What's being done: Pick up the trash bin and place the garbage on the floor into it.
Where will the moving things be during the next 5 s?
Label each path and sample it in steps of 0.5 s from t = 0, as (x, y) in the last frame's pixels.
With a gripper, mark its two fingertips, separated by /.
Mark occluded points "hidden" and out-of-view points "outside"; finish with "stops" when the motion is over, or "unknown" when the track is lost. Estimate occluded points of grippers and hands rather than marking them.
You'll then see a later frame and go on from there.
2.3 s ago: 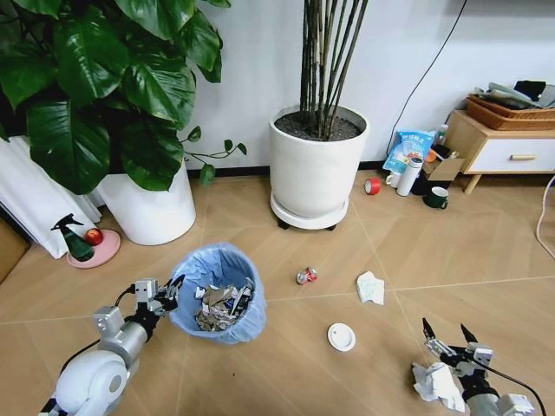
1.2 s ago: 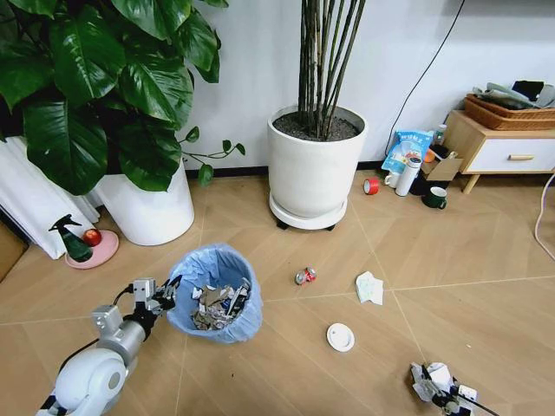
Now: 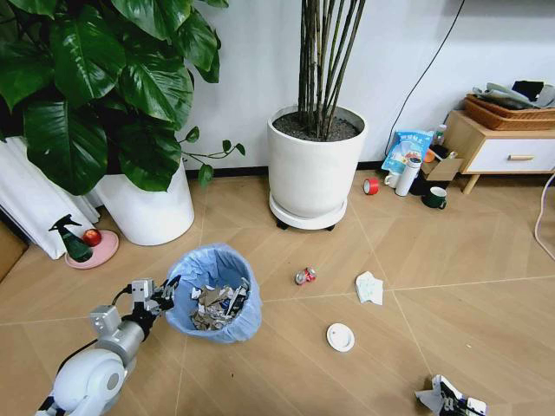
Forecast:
trash bin with blue liner: (213, 293) (228, 291) (243, 289) (253, 288) (250, 286) (245, 284) (230, 281) stops
crumpled white paper: (440, 398) (398, 342) (356, 287) (301, 248) (274, 272) (249, 291) (236, 289) stops
robot's left gripper: (178, 278)/(179, 278) (178, 281)/(179, 281) (222, 269)/(222, 269) (226, 265)/(226, 265) (224, 265)/(224, 265) (219, 263)/(219, 263) (197, 260)/(197, 260) stops
robot's right gripper: (440, 387)/(440, 387) (442, 363)/(442, 363) (390, 258)/(390, 258) (309, 238)/(309, 238) (261, 255)/(261, 255) (268, 261)/(263, 271) (355, 260)/(333, 270) (402, 315)/(378, 323) (389, 329)/(366, 335) (371, 329)/(351, 336) (362, 320)/(343, 330)

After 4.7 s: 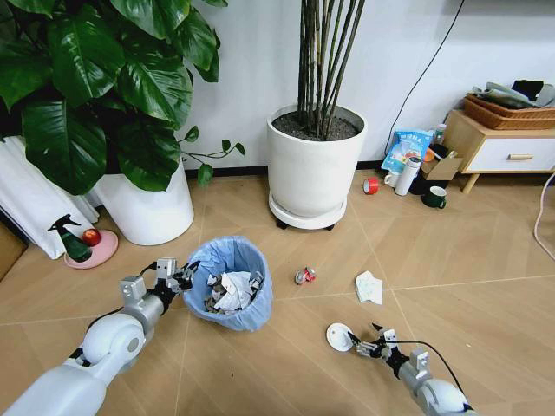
white cup lid: (341, 337) (341, 337) (342, 336) (343, 334) (344, 336) (345, 276) (271, 232) (260, 246) (250, 260) (241, 272) (241, 273)
robot's right gripper: (369, 324)/(349, 332) (364, 323)/(345, 334) (357, 329)/(346, 335) (347, 334)/(346, 334) (349, 332)/(349, 332) (349, 266)/(349, 266) (285, 223)/(285, 223) (230, 250)/(228, 254) (247, 246)/(242, 266) (281, 244)/(276, 272) (332, 246)/(318, 265)

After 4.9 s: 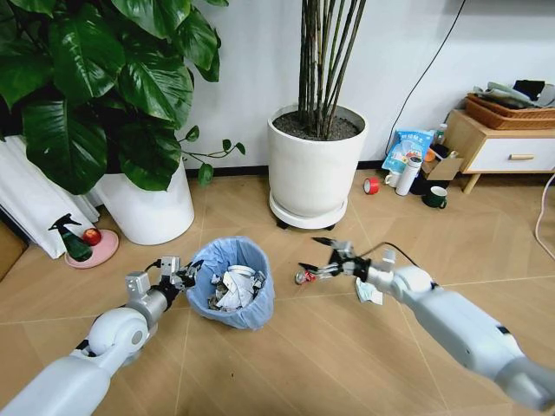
pale blue face mask: (369, 288) (369, 288) (369, 288) (368, 287) (369, 287) (365, 286) (361, 267) (319, 243) (255, 234) (244, 261) (235, 281)
robot's right gripper: (318, 241)/(306, 263) (375, 263)/(355, 271) (381, 282)/(359, 281) (377, 283)/(355, 281) (375, 294)/(358, 292) (367, 298)/(363, 298) (374, 284)/(374, 284) (330, 243)/(330, 243) (245, 245)/(245, 245) (242, 255)/(239, 265) (255, 244)/(249, 269)

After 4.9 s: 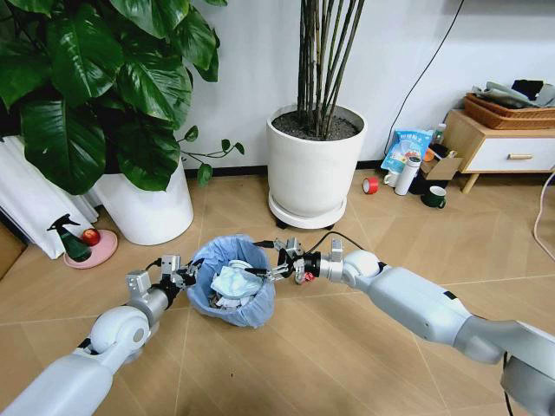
trash bin with blue liner: (231, 280) (224, 277) (218, 273) stops
crumpled white paper: (235, 290) (228, 287) (222, 285) stops
white cup lid: (240, 269) (233, 266) (226, 263) stops
pale blue face mask: (236, 282) (230, 278) (224, 274) stops
crushed red can: (306, 276) (306, 276) (306, 276) (308, 289) (309, 301) (309, 302) (309, 302) (309, 302) (309, 302) (309, 300) (303, 277)
robot's left gripper: (202, 260)/(202, 260) (198, 259)/(198, 259) (187, 256)/(187, 256) stops
robot's right gripper: (254, 247)/(249, 269) (307, 209)/(290, 227) (379, 257)/(356, 262) (379, 286)/(356, 293) (367, 293)/(345, 304) (325, 296)/(305, 308) (323, 294)/(303, 305) (321, 289)/(301, 299) (313, 293)/(299, 301) (307, 296)/(303, 298) (309, 296)/(306, 297)

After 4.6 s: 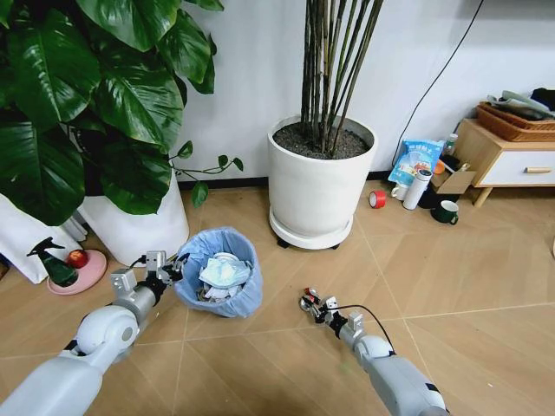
trash bin with blue liner: (218, 271) (219, 274) (220, 276) (220, 278) (220, 278) (215, 279) (202, 284) (188, 289) (180, 285) (171, 281) (166, 279)
crumpled white paper: (222, 283) (223, 286) (224, 288) (225, 290) (224, 290) (219, 292) (208, 297) (196, 302) (188, 299) (179, 295) (175, 292)
white cup lid: (225, 261) (226, 263) (227, 266) (227, 267) (227, 267) (222, 268) (209, 274) (195, 279) (186, 275) (176, 272) (172, 270)
pale blue face mask: (225, 272) (226, 274) (227, 277) (227, 278) (227, 281) (219, 287) (204, 291) (188, 295) (180, 291) (172, 287) (167, 285)
crushed red can: (309, 299) (301, 272) (293, 244) (264, 232) (225, 254) (214, 280) (193, 286) (172, 293) (163, 289) (154, 284) (149, 281)
robot's left gripper: (187, 255)/(187, 255) (188, 257)/(188, 257) (189, 259)/(189, 259) (190, 260)/(190, 260) (190, 258)/(190, 258) (189, 258)/(189, 258) (172, 259)/(173, 259) (153, 275)/(153, 275) (135, 277)/(135, 277) (129, 274)/(129, 274) (128, 270)/(128, 270)
robot's right gripper: (306, 297)/(304, 298) (310, 294)/(307, 295) (318, 261)/(316, 264) (249, 220)/(247, 223) (220, 252)/(218, 256) (223, 246)/(215, 265) (341, 217)/(319, 226) (448, 258)/(417, 261) (451, 271)/(419, 272) (441, 271)/(411, 272) (441, 273)/(411, 274)

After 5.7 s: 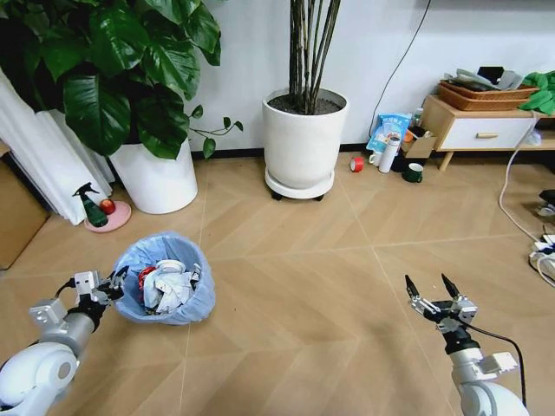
trash bin with blue liner: (165, 278) (166, 278) (169, 278) (172, 277) (172, 277) (171, 279) (170, 281) (165, 283) (160, 282) (154, 285) (154, 285)
crumpled white paper: (173, 291) (174, 291) (177, 291) (181, 291) (181, 290) (180, 292) (179, 293) (174, 293) (167, 288) (158, 286) (158, 286)
white cup lid: (171, 269) (172, 269) (175, 269) (178, 268) (178, 268) (177, 270) (176, 272) (170, 273) (163, 274) (157, 277) (157, 277)
pale blue face mask: (166, 283) (167, 284) (169, 284) (173, 284) (173, 283) (172, 285) (171, 287) (165, 288) (157, 285) (146, 284) (146, 284)
crushed red can: (147, 280) (148, 280) (151, 281) (155, 280) (155, 280) (154, 282) (153, 284) (148, 285) (143, 285) (134, 289) (134, 289)
robot's left gripper: (125, 268)/(126, 268) (126, 269)/(126, 269) (131, 267)/(131, 267) (133, 268)/(134, 268) (134, 266)/(134, 266) (134, 267)/(134, 266) (133, 270)/(133, 270) (124, 278)/(124, 278) (123, 272)/(127, 271) (96, 277)/(119, 270) (89, 265)/(123, 257)
robot's right gripper: (439, 275)/(409, 278) (438, 275)/(408, 277) (437, 274)/(407, 278) (436, 274)/(405, 279) (435, 272)/(405, 277) (436, 272)/(405, 276) (437, 270)/(406, 276) (441, 273)/(410, 280) (450, 278)/(417, 283) (447, 281)/(414, 285) (427, 272)/(397, 272)

